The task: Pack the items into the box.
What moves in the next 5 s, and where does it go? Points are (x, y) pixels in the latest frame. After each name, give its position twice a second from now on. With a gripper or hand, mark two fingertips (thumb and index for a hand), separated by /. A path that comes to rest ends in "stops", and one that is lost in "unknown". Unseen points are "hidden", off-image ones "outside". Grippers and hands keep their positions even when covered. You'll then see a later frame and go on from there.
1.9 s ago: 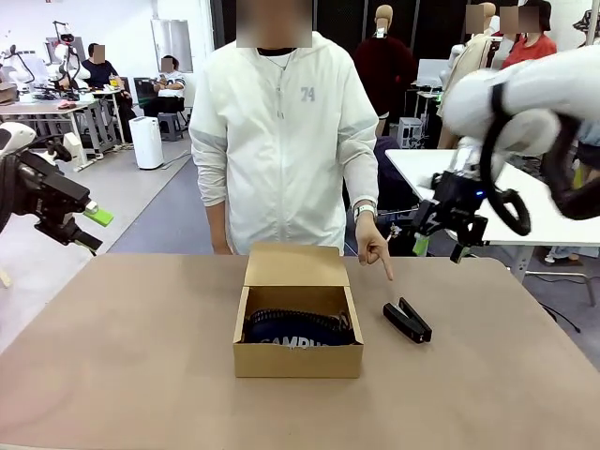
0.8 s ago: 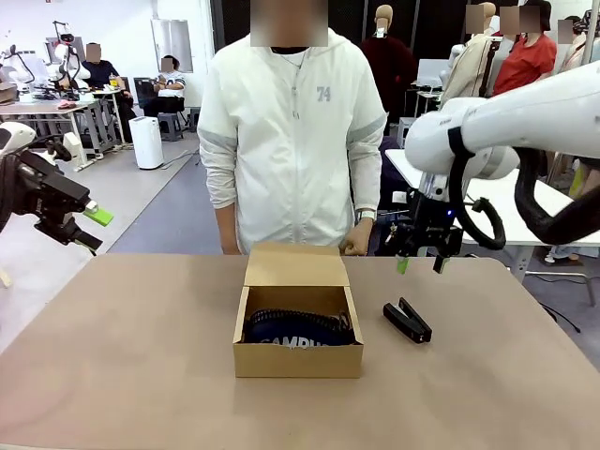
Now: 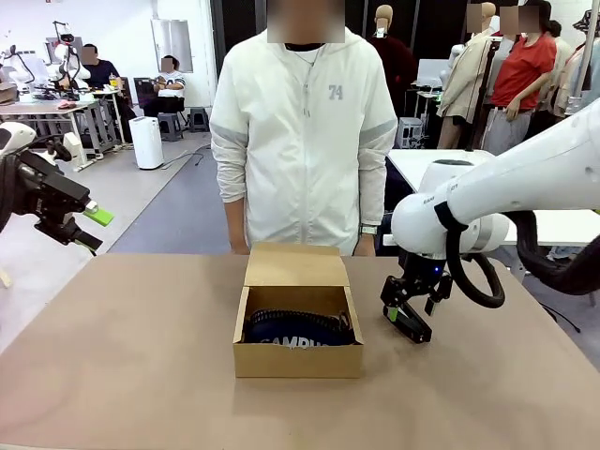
black stapler: (408, 321) (408, 321) (407, 321) (406, 323) (412, 314) (448, 285) (470, 275) (434, 280) (375, 280) (316, 280) (295, 287)
robot's right gripper: (429, 314)/(394, 317) (422, 324)/(388, 329) (420, 323)/(387, 328) (411, 326)/(395, 328) (413, 326)/(397, 329) (456, 286)/(439, 289) (474, 285)/(455, 286) (447, 279)/(432, 283) (348, 262)/(343, 273) (297, 273)/(296, 285) (299, 295)/(299, 306)

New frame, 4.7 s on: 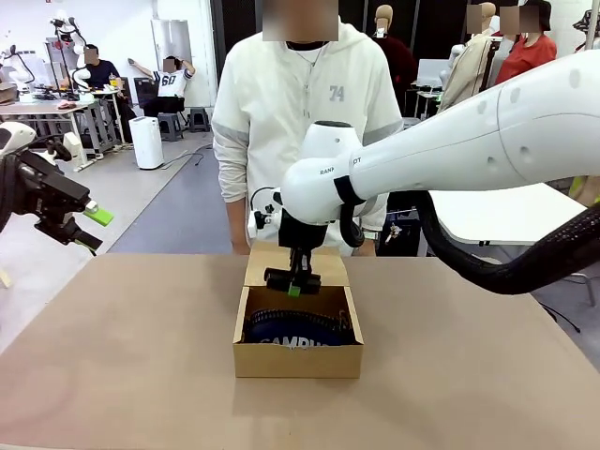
black stapler: (292, 280) (296, 292) (300, 303) (303, 312) stops
hand on the left: (250, 259)/(244, 267) (250, 259)/(244, 267) (250, 259)/(244, 267) (250, 259)/(244, 267) (251, 259)/(244, 267) (252, 258)/(245, 267) (252, 257)/(247, 265) (266, 212)/(260, 219) (274, 111)/(266, 111) (278, 186)/(268, 192) (281, 260)/(269, 273)
hand on the right: (353, 259)/(359, 266) (353, 259)/(359, 266) (353, 259)/(358, 266) (353, 259)/(358, 266) (354, 259)/(359, 266) (354, 258)/(360, 266) (354, 258)/(360, 265) (354, 212)/(360, 220) (361, 108)/(367, 106) (329, 182)/(340, 189) (297, 255)/(313, 272)
robot's right gripper: (294, 285)/(294, 296) (301, 298)/(301, 309) (303, 293)/(302, 307) (305, 285)/(303, 307) (324, 268)/(320, 288) (402, 231)/(390, 230) (479, 236)/(482, 209) stops

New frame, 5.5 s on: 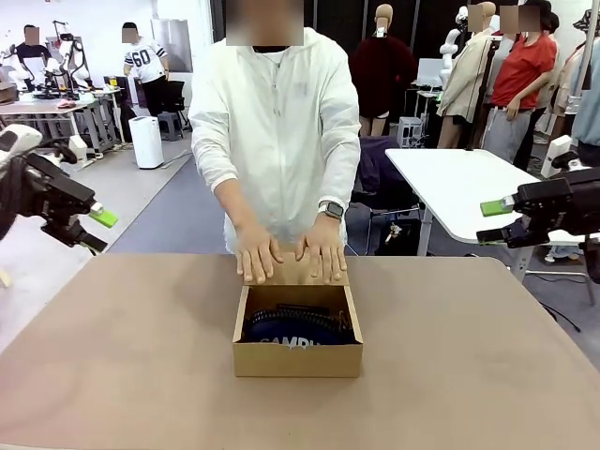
cardboard box with hinged lid: (298, 314) (298, 314) (298, 314) (298, 314) (298, 314) (298, 314) (298, 314) (298, 309) (298, 301) (298, 294) (298, 291)
hand on the left: (281, 262)/(271, 277) (287, 226)/(282, 240) (271, 226)/(270, 237) (248, 251)/(242, 259) (245, 253)/(239, 261) (242, 253)/(237, 262) stops
hand on the right: (298, 259)/(314, 276) (291, 222)/(295, 237) (330, 221)/(331, 234) (361, 251)/(366, 258) stops
robot's left gripper: (118, 225)/(108, 248) (182, 235)/(168, 262) (204, 248)/(190, 276) (204, 249)/(188, 277) (237, 256)/(225, 283) (261, 248)/(254, 274) (268, 250)/(263, 277) (271, 256)/(269, 270) (269, 252)/(268, 261) (265, 233)/(265, 239) (265, 237)/(264, 244)
robot's right gripper: (476, 240)/(479, 213) (420, 280)/(408, 260) (400, 291)/(387, 271) (400, 285)/(387, 264) (372, 280)/(360, 256) (340, 284)/(332, 256) (336, 280)/(332, 251) (332, 274)/(330, 260) (329, 268)/(327, 257) (331, 255)/(331, 247) (333, 250)/(333, 243)

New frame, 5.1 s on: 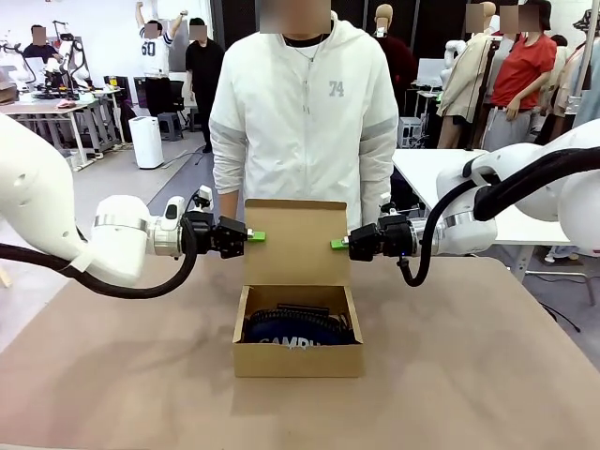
cardboard box with hinged lid: (298, 291) (298, 291) (298, 294) (298, 301) (298, 309) (298, 318) (298, 331) stops
robot's left gripper: (265, 237)/(264, 244) (265, 237)/(264, 243) (262, 237)/(261, 238) (267, 252)/(267, 250) (263, 264)/(264, 257) (238, 276)/(240, 262) (182, 280)/(182, 264) (243, 266)/(237, 254) (272, 312)/(267, 290) (269, 326)/(269, 299) (262, 309)/(262, 282)
robot's right gripper: (333, 251)/(333, 244) (332, 251)/(332, 245) (330, 247)/(331, 248) (333, 251)/(333, 259) (332, 248)/(333, 261) (363, 250)/(365, 273) (404, 247)/(401, 260) (342, 253)/(337, 262) (328, 294)/(331, 314) (327, 301)/(332, 324) (331, 290)/(337, 310)

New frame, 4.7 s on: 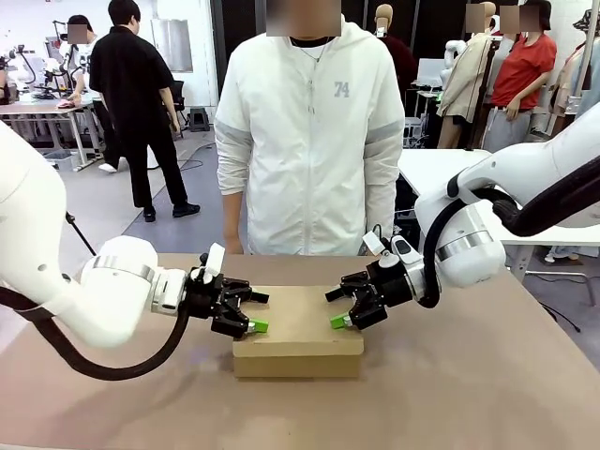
hand on the left: (243, 255)/(237, 263) (244, 255)/(238, 263) (245, 255)/(239, 263) (251, 255)/(245, 263) (265, 247)/(259, 255) (276, 247)/(270, 255) (269, 304)/(264, 317) (266, 329)/(261, 342) (269, 324)/(261, 341) (273, 312)/(262, 334) (275, 279)/(266, 297)
hand on the right: (367, 260)/(372, 267) (369, 260)/(374, 267) (371, 260)/(376, 267) (374, 259)/(379, 266) (367, 249)/(371, 256) (335, 238)/(333, 252) (325, 301)/(329, 317) (327, 329)/(333, 344) (322, 324)/(335, 343) (319, 312)/(335, 337) (331, 285)/(341, 311)
robot's left gripper: (268, 326)/(269, 298) (250, 283)/(251, 261) (207, 270)/(207, 274) (143, 244)/(151, 273) (151, 245)/(159, 274) stops
robot's right gripper: (326, 300)/(331, 323) (341, 275)/(348, 286) (387, 271)/(390, 251) (461, 282)/(467, 253) (456, 283)/(462, 254) stops

